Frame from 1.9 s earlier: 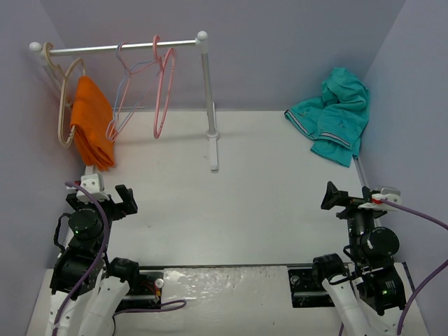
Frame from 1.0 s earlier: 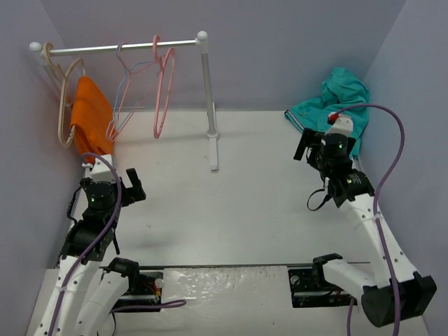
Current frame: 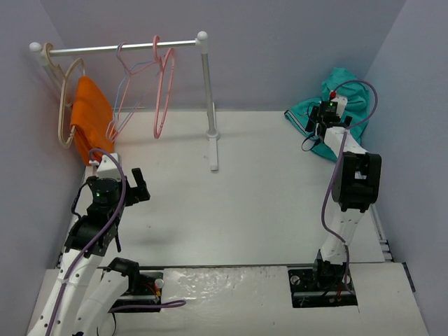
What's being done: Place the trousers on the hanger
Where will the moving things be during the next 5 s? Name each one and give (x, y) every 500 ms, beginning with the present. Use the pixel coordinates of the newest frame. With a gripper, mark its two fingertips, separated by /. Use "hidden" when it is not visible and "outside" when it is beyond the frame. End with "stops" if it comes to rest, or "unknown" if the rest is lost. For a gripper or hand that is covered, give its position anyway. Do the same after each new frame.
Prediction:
teal trousers: (334, 118) (334, 117) (334, 116) (324, 123) (272, 169) (270, 173) (270, 173) (270, 173) (270, 173) (271, 172) (259, 161)
robot's left gripper: (115, 187)/(145, 182) (118, 187)/(147, 182) (119, 188)/(148, 183) (119, 187)/(148, 183) (115, 186)/(145, 180) (142, 200)/(167, 193) (171, 193)/(191, 189) (181, 191)/(198, 189) (183, 194)/(197, 193) (188, 192)/(190, 192) (166, 153)/(168, 153)
robot's right gripper: (314, 129)/(337, 136) (315, 132)/(334, 137) (324, 132)/(326, 133) (319, 78)/(322, 79) (227, 179)/(241, 174) (240, 195)/(260, 192) (249, 220)/(267, 221) (251, 233)/(268, 237) (247, 239)/(264, 242) (252, 240)/(254, 240) (266, 202)/(268, 202)

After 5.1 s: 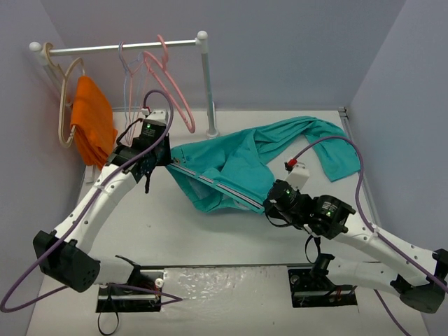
teal trousers: (258, 160) (262, 173) (263, 177) (263, 178) (259, 168) (248, 165) (238, 175) (229, 184) stops
robot's left gripper: (164, 156)/(166, 156) (136, 185)/(160, 184) (155, 203)/(176, 200) (167, 207)/(181, 204) (174, 204)/(176, 203) (140, 154)/(143, 154) (105, 172)/(128, 166) (176, 196)/(198, 199) (189, 219)/(209, 225) (184, 228)/(204, 232) (184, 231)/(203, 235)
robot's right gripper: (265, 203)/(268, 204) (273, 222)/(275, 222) (278, 230)/(280, 230) (277, 230)/(280, 231) (277, 230)/(279, 230) (243, 225)/(245, 225) (210, 230)/(227, 224) (248, 166)/(264, 167) (234, 149)/(247, 147) (228, 155)/(240, 152) (238, 152)/(239, 152)

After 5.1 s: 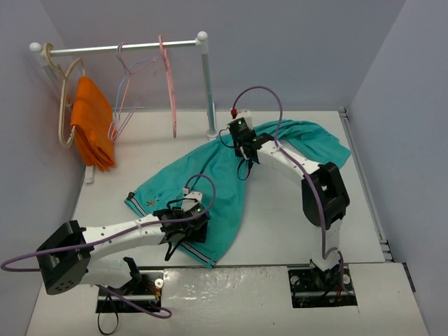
teal trousers: (228, 185) (230, 187) (231, 189) (233, 192) (226, 191) (218, 190) (214, 190) (214, 189) (217, 190) (223, 192) (224, 192)
robot's left gripper: (183, 231)/(201, 234) (163, 224)/(180, 224) (190, 211)/(209, 216) (185, 225)/(204, 227) (140, 217)/(158, 211) (136, 188)/(160, 184) (138, 194)/(164, 195) (138, 194)/(164, 195) (136, 194)/(163, 195) (143, 196)/(169, 199) (180, 215)/(204, 220)
robot's right gripper: (244, 149)/(245, 149) (280, 204)/(282, 205) (266, 189)/(285, 193) (259, 188)/(276, 188) (276, 182)/(293, 185) (294, 170)/(308, 177) (301, 149)/(312, 157) (306, 153)/(309, 155) (328, 128)/(330, 129) (333, 184)/(347, 197) (307, 179)/(323, 187)

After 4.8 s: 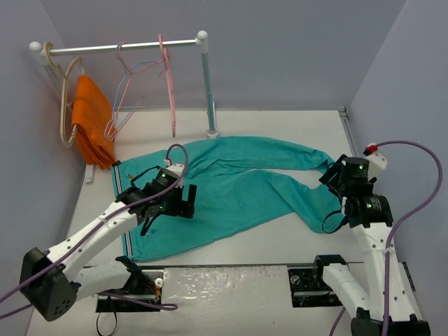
teal trousers: (224, 192) (224, 192) (222, 193) (212, 195) (206, 195) (206, 195) (207, 195) (211, 197) (216, 200) stops
robot's left gripper: (169, 207)/(194, 211) (170, 223)/(193, 225) (142, 217)/(167, 212) (127, 198)/(154, 191) (135, 192)/(163, 188) (193, 199)/(217, 205) (221, 212)/(241, 222) (227, 220)/(245, 228) (234, 246)/(249, 258) (226, 226)/(247, 239) (151, 219)/(176, 213)
robot's right gripper: (326, 176)/(342, 187) (274, 187)/(289, 190) (226, 216)/(239, 211) (170, 224)/(182, 217) (184, 214)/(198, 207) (252, 197)/(268, 198) (273, 197)/(287, 202) (291, 191)/(304, 199) (315, 190)/(327, 200) (299, 174)/(314, 181) (267, 197)/(282, 199)

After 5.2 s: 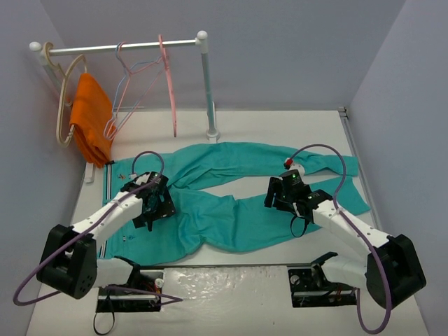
teal trousers: (217, 202) (215, 198) (213, 195) (212, 196) (210, 195) (211, 197) (211, 200) (219, 209) stops
robot's left gripper: (145, 224)/(169, 215) (133, 221)/(154, 209) (120, 204)/(144, 193) (135, 235)/(156, 219) (116, 228)/(138, 214) (119, 196)/(145, 187) (118, 192)/(146, 186) (117, 190)/(146, 185) (134, 195)/(160, 192) stops
robot's right gripper: (265, 202)/(281, 204) (270, 207)/(286, 213) (276, 200)/(292, 206) (278, 201)/(293, 207) (281, 201)/(296, 208) (245, 209)/(261, 207) (243, 228)/(260, 226) (254, 249)/(273, 247) (256, 212)/(274, 215) (276, 214)/(293, 220) (302, 180)/(316, 191)

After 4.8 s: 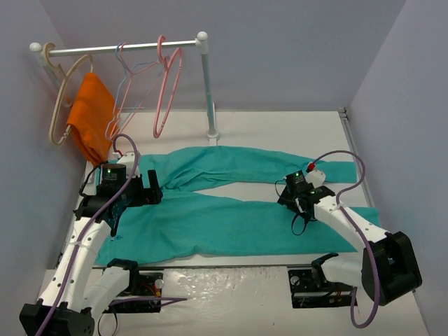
teal trousers: (219, 209) (220, 209) (221, 209) (221, 209) (223, 208) (227, 206) (227, 208) (226, 207) (224, 203) (222, 201) (224, 198)
robot's left gripper: (136, 195)/(162, 193) (135, 195)/(161, 193) (135, 196)/(161, 193) (136, 196)/(161, 194) (135, 196)/(161, 194) (133, 198)/(159, 194) (146, 187)/(167, 180) (150, 182)/(166, 177) (141, 167)/(153, 161) (133, 167)/(144, 160) (135, 177)/(156, 168)
robot's right gripper: (284, 201)/(301, 210) (316, 170)/(329, 183) (312, 170)/(322, 182) (313, 174)/(319, 182) (318, 146)/(319, 147) (329, 146)/(331, 148) (319, 156)/(321, 157) (318, 161)/(319, 162) (324, 165)/(326, 165) (327, 153)/(329, 154) (328, 150)/(338, 156)

